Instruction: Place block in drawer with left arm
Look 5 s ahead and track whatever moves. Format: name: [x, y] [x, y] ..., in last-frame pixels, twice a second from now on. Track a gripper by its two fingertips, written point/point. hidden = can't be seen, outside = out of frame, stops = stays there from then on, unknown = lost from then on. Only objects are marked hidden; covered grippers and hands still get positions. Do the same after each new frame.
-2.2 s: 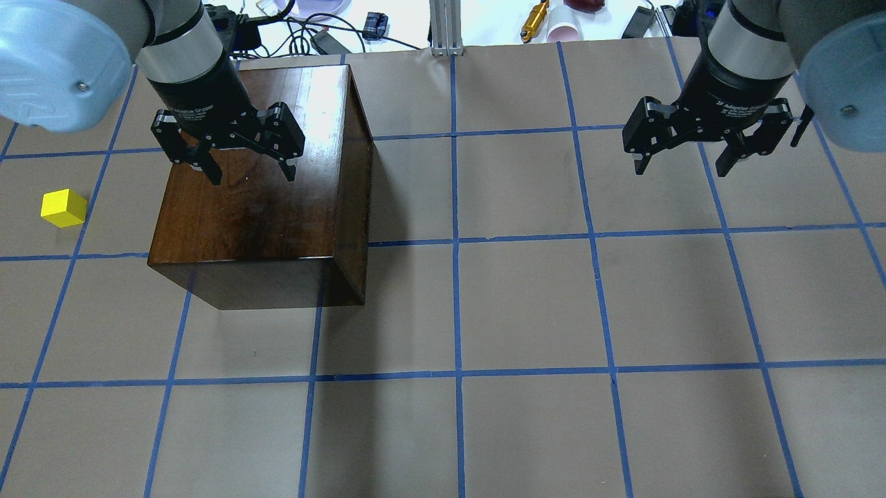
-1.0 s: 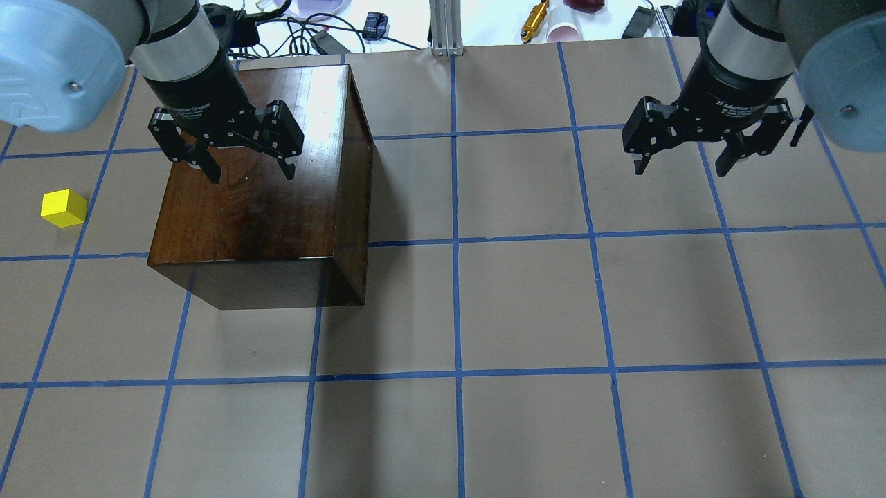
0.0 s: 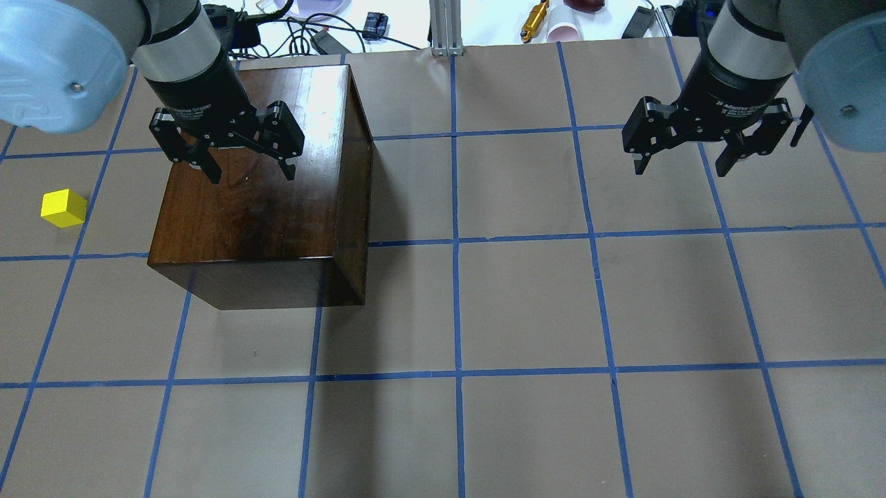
robot's left gripper: [217, 177]/[285, 173] [155, 161]/[220, 154] [72, 148]/[133, 145] [39, 163]/[87, 159] [88, 179]/[126, 172] [122, 188]/[156, 182] [142, 184]/[173, 177] [151, 187]/[181, 180] [155, 189]/[186, 183] [148, 187]/[179, 183] [140, 184]/[171, 183]

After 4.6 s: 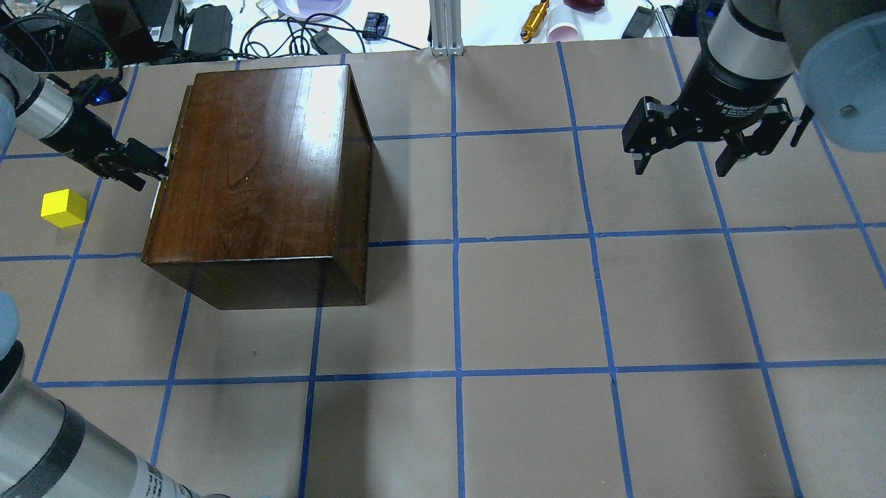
wooden drawer with pale interior: [230, 181] [227, 182] [223, 182] [220, 183] [210, 183] [200, 184] [191, 185] [182, 185] [175, 185] stops
robot's left gripper: [145, 186]/[177, 184] [139, 183]/[170, 183] [136, 184]/[166, 185] [134, 183]/[163, 185] [129, 177]/[159, 180] [116, 177]/[145, 182] [105, 176]/[134, 182] [94, 174]/[123, 181] [91, 173]/[120, 181] [88, 172]/[117, 181] [83, 172]/[112, 180]

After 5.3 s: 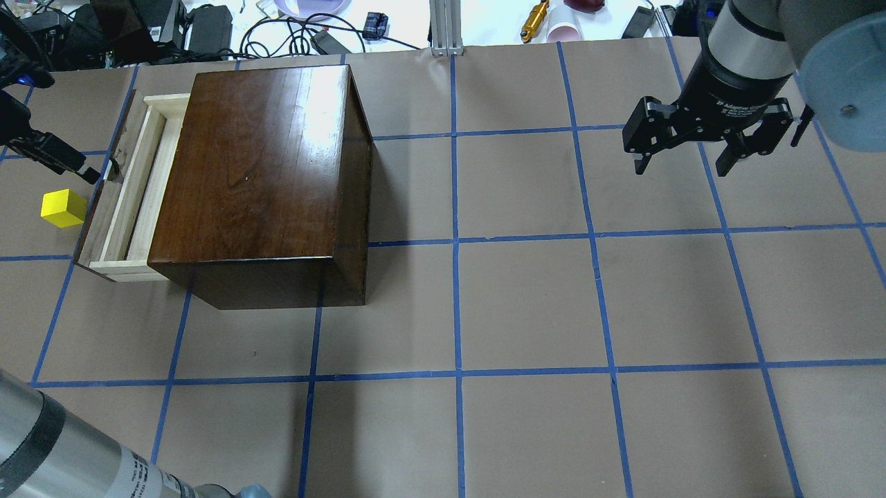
yellow block: [64, 208] [64, 208] [64, 208] [64, 208] [64, 208] [61, 207] [51, 194] [30, 141] [63, 103] [113, 113] [138, 138]
robot's left gripper: [68, 171]/[98, 179] outside/[35, 174] outside/[41, 180] [19, 192]/[62, 188] [29, 203]/[73, 199] [39, 208]/[78, 204] [43, 201]/[68, 199] [11, 140]/[39, 140] [38, 88]/[68, 89] [109, 115]/[136, 113] [129, 140]/[154, 138]

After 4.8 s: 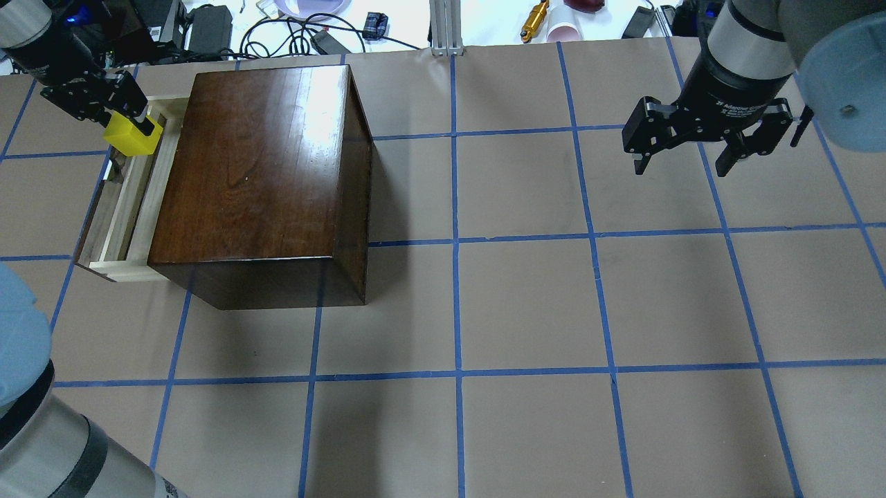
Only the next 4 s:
yellow block: [133, 133] [143, 145] [152, 161] stops
robot's left gripper: [121, 132]/[148, 129] [137, 149]/[162, 147] [148, 160]/[172, 158] [130, 155]/[173, 151] [107, 145]/[154, 143] [89, 121]/[142, 118] [135, 108]/[194, 104] [205, 139]/[268, 135] [220, 173]/[283, 170]

